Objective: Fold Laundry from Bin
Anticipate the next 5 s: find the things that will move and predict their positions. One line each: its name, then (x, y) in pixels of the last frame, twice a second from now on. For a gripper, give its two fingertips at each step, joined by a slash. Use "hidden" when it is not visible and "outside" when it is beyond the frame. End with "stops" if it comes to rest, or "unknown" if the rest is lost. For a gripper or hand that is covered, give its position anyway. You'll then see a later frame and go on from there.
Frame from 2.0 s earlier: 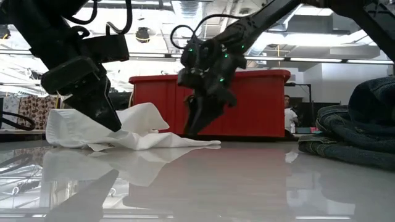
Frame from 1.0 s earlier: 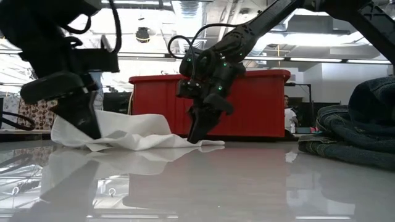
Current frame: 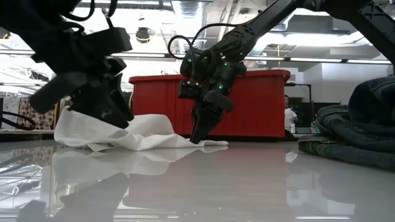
white cloth: (122, 132) (122, 133) (122, 133) (122, 132) (113, 131) (109, 132) stops
robot's left gripper: (132, 116)/(128, 123) (132, 119)/(121, 130) (130, 128)/(122, 136) (125, 128)/(125, 129) (91, 136)/(90, 136) (94, 125)/(93, 125) (83, 117)/(76, 121) (84, 71)/(90, 70) (73, 98)/(82, 95) (70, 109)/(78, 108) (67, 119)/(73, 118)
robot's right gripper: (195, 146)/(193, 146) (193, 145)/(191, 146) (193, 145)/(191, 146) (193, 145)/(191, 146) (192, 145)/(190, 146) (191, 145)/(190, 145) (191, 145)/(190, 145) (191, 145)/(190, 145) (184, 142)/(183, 142) stops

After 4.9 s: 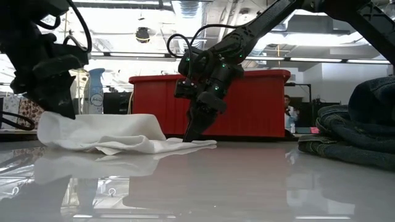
white cloth: (109, 134) (109, 134) (109, 134) (109, 134) (109, 134) (110, 134) (123, 124) (151, 127) (173, 131) stops
robot's left gripper: (67, 119)/(74, 118) (71, 118)/(71, 118) (71, 118)/(71, 118) (72, 118)/(72, 118) (72, 118)/(72, 118) (73, 117)/(73, 117) (94, 93)/(94, 93) (102, 86)/(102, 86) (135, 72)/(135, 72) (146, 97)/(152, 96) (153, 106)/(160, 105)
robot's right gripper: (183, 141)/(182, 141) (179, 131)/(178, 131) (159, 108)/(158, 105) (158, 116)/(156, 112) (153, 120)/(152, 115) (153, 117)/(153, 117) (169, 116)/(169, 116) (191, 111)/(191, 111) (201, 111)/(201, 111) (200, 112)/(200, 112) (196, 111)/(196, 111)

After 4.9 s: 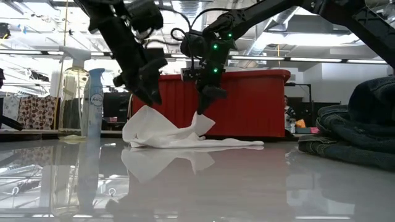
white cloth: (173, 131) (172, 131) (172, 131) (169, 132) (168, 131) (170, 127) (173, 123) (176, 121) (179, 124) (184, 129) (188, 132)
robot's left gripper: (152, 102)/(160, 101) (150, 111)/(155, 111) (150, 111)/(150, 111) (137, 113)/(137, 113) (146, 102)/(146, 102) (143, 94)/(143, 94) (149, 89)/(149, 89) (148, 86)/(148, 86) (156, 81)/(156, 81) (153, 111)/(153, 111) (149, 112)/(149, 112)
robot's right gripper: (197, 111)/(197, 111) (197, 111)/(197, 111) (198, 112)/(198, 112) (198, 112)/(197, 112) (204, 114)/(204, 114) (207, 97)/(207, 97) (214, 98)/(214, 98) (228, 99)/(227, 99) (237, 109)/(237, 109) (241, 109)/(241, 109) (258, 125)/(258, 125)

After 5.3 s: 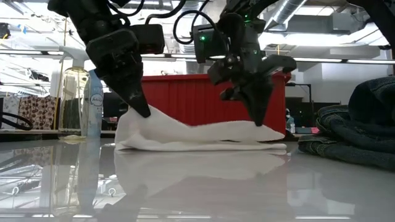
white cloth: (188, 134) (191, 138) (191, 141) (189, 141) (185, 141) (175, 141) (147, 138) (139, 139) (139, 139) (139, 139) (148, 139)
robot's left gripper: (148, 113)/(148, 113) (142, 115)/(141, 114) (149, 113)/(154, 110) (136, 109)/(147, 107) (135, 126)/(145, 125) (111, 144)/(116, 144) (101, 120)/(106, 118) (93, 96)/(100, 89) (58, 123)/(86, 108) (68, 139)/(98, 120) (78, 150)/(107, 132)
robot's right gripper: (258, 125)/(257, 125) (267, 118)/(261, 121) (254, 117)/(245, 123) (238, 118)/(231, 123) (227, 117)/(222, 122) (222, 118)/(218, 122) (215, 117)/(212, 121) (205, 115)/(203, 119) (202, 113)/(200, 118) stops

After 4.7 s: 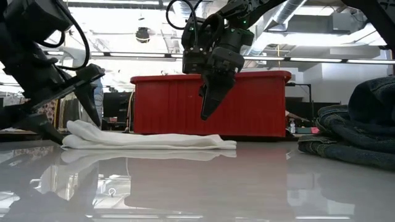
white cloth: (139, 139) (153, 139) (155, 140) (152, 139) (144, 135) (139, 128) (131, 125) (120, 125) (116, 125) (117, 126) (118, 128)
robot's left gripper: (69, 144)/(99, 126) (80, 151)/(104, 136) (92, 152)/(96, 150) (95, 137)/(95, 137) (98, 119)/(98, 119) (99, 100)/(99, 100) (104, 83)/(104, 83) (104, 83)/(104, 83) (107, 85)/(107, 85) (111, 88)/(111, 88) (104, 97)/(104, 97)
robot's right gripper: (202, 113)/(200, 118) (200, 113)/(198, 117) (194, 111)/(192, 115) (171, 97)/(171, 97) (156, 117)/(156, 117) (149, 127)/(149, 127) (120, 139)/(120, 139) (101, 135)/(101, 135) (111, 131)/(111, 131) (118, 129)/(118, 129) (134, 124)/(134, 124)

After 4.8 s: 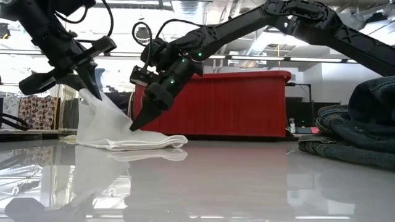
white cloth: (117, 128) (119, 127) (122, 125) (115, 127) (108, 128) (93, 125) (96, 125) (101, 125) (113, 125) (125, 125) (130, 124)
robot's left gripper: (101, 99)/(101, 99) (116, 86)/(116, 86) (109, 91)/(109, 91) (115, 91)/(115, 91) (83, 102)/(83, 102) (70, 95)/(70, 95) (79, 84)/(79, 84) (105, 100)/(105, 100) (122, 100)/(122, 100) (137, 95)/(137, 95) (138, 92)/(138, 92)
robot's right gripper: (130, 125)/(130, 125) (133, 121)/(133, 121) (133, 118)/(133, 118) (172, 103)/(172, 103) (155, 119)/(155, 119) (150, 116)/(150, 116) (147, 122)/(147, 122) (142, 128)/(142, 128) (155, 134)/(155, 134) (146, 143)/(146, 143) (146, 143)/(146, 143)

